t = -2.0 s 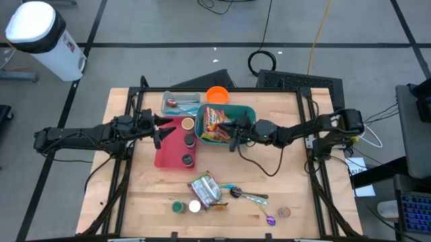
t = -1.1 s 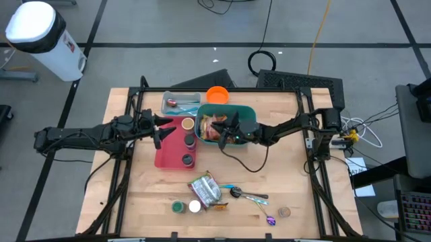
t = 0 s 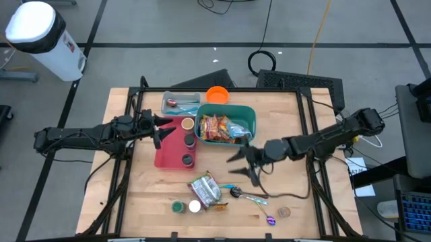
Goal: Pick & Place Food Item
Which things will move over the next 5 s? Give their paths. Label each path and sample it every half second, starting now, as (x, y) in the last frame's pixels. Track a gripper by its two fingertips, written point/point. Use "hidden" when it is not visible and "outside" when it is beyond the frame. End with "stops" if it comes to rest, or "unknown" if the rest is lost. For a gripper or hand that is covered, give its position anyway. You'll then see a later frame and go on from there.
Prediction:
robot's right gripper: (228, 170)/(226, 161) (241, 197)/(237, 188) (251, 208)/(246, 199) (258, 217)/(252, 208) (247, 207)/(243, 198) (245, 193)/(244, 185) (246, 193)/(245, 185) (247, 193)/(246, 185) (245, 193)/(244, 185) (246, 198)/(245, 190) (246, 191)/(246, 183)

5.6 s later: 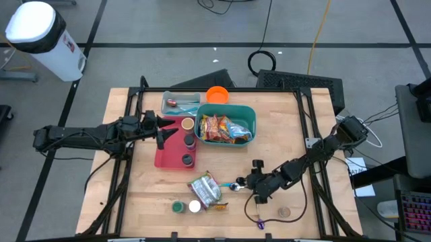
dark metal spoon: (254, 182) (254, 180) (253, 178) (252, 176) (248, 171) (244, 163) (239, 147) (236, 143) (234, 142) (228, 139) (201, 112)
robot's left gripper: (176, 122)/(179, 129) (176, 122)/(179, 129) (176, 122)/(179, 129) (176, 122)/(179, 129) (177, 122)/(180, 129) (191, 128)/(193, 136) (211, 142)/(211, 152) (224, 140)/(227, 151) (225, 135)/(227, 142) (224, 136)/(224, 136) (196, 109)/(196, 109)
robot's right gripper: (245, 187)/(245, 179) (250, 186)/(250, 178) (255, 177)/(255, 173) (256, 173)/(256, 173) (247, 172)/(247, 172) (235, 159)/(235, 159) (236, 144)/(236, 144) (235, 144)/(235, 144) (235, 143)/(235, 143) (235, 145)/(236, 144) (244, 161)/(248, 151)

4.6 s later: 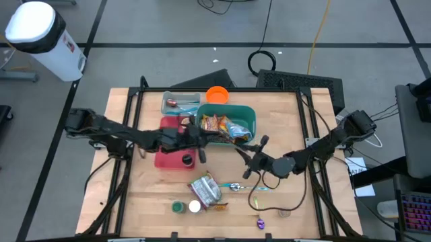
dark metal spoon: (227, 138) (194, 105) (189, 104) (183, 103) (182, 103) (171, 97) (174, 103) (178, 108) stops
grey cutlery container: (181, 104) (181, 104) (178, 103) (174, 102) (169, 101) (168, 101) (172, 102) (176, 104) (178, 104) stops
robot's left gripper: (220, 133)/(220, 133) (190, 102)/(190, 102) (174, 94)/(174, 94) (176, 99)/(176, 99) (176, 98)/(176, 98) (159, 93)/(159, 93) (150, 101)/(150, 101) (169, 102)/(169, 102) (173, 103)/(175, 104) (167, 97)/(174, 101) (160, 103)/(165, 108)
robot's right gripper: (236, 148)/(238, 144) (245, 162)/(249, 152) (244, 159)/(248, 149) (244, 159)/(248, 149) (243, 159)/(247, 149) (243, 158)/(247, 149) (242, 156)/(247, 146) (242, 156)/(246, 147) (243, 156)/(246, 147) (243, 157)/(247, 147) (248, 173)/(250, 163)

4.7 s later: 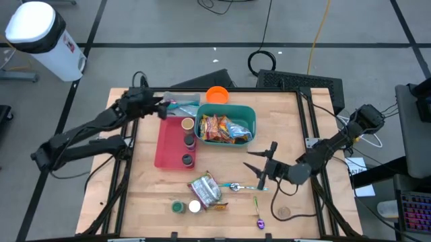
dark metal spoon: (179, 109) (180, 109) (180, 109) (181, 109) (181, 109) (181, 108) (181, 105) (178, 98) (172, 94) (176, 100) (181, 108)
grey cutlery container: (181, 104) (181, 104) (181, 104) (181, 104) (181, 104) (181, 103) (182, 99) (178, 90) (172, 84) (178, 93) (182, 101)
robot's left gripper: (164, 98)/(171, 102) (157, 106)/(162, 111) (158, 104)/(164, 109) (157, 89)/(164, 93) (157, 100)/(165, 101) (161, 105)/(169, 106) (166, 103)/(166, 103) (163, 89)/(163, 89) (153, 80)/(153, 80) (161, 92)/(161, 92) (167, 101)/(167, 101)
robot's right gripper: (244, 162)/(247, 152) (248, 173)/(250, 163) (234, 161)/(235, 151) (230, 118)/(230, 109) (241, 85)/(244, 77) stops

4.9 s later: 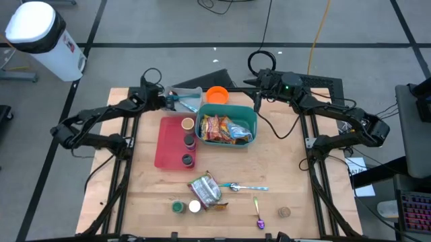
purple iridescent spoon: (259, 214) (259, 214) (259, 214) (259, 214) (259, 214) (259, 214) (259, 214) (254, 206) (248, 193) (239, 154) (236, 120)
robot's left gripper: (167, 100)/(167, 100) (165, 102)/(167, 102) (162, 99)/(169, 100) (159, 88)/(166, 94) (162, 98)/(166, 106) (163, 99)/(166, 104) (163, 100)/(166, 104) (163, 100)/(166, 104) (163, 100)/(166, 104) (172, 100)/(173, 107) (193, 100)/(195, 112)
robot's right gripper: (241, 86)/(244, 79) (241, 86)/(244, 79) (240, 88)/(243, 81) (239, 113)/(240, 105) (243, 176)/(242, 166) (256, 205)/(254, 196) (258, 217)/(253, 210) (252, 207)/(251, 207) (248, 202)/(248, 202) (233, 152)/(233, 152) (236, 114)/(236, 114)

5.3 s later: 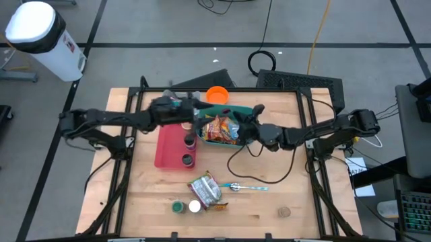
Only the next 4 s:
purple iridescent spoon: (234, 116) (233, 116) (227, 113) (207, 103) (181, 96) (181, 105) stops
robot's left gripper: (213, 106)/(215, 118) (222, 104)/(226, 115) (223, 109)/(224, 110) (199, 95)/(199, 95) (171, 93)/(171, 93) (176, 102)/(176, 102) (173, 99)/(178, 101) (167, 88)/(173, 92) (167, 86)/(173, 90)
robot's right gripper: (234, 111)/(234, 111) (233, 112)/(233, 112) (231, 113)/(231, 113) (231, 124)/(235, 116) (232, 120)/(236, 113) (232, 120)/(236, 113) (232, 121)/(236, 113) (233, 135)/(235, 127) (244, 176)/(243, 167)

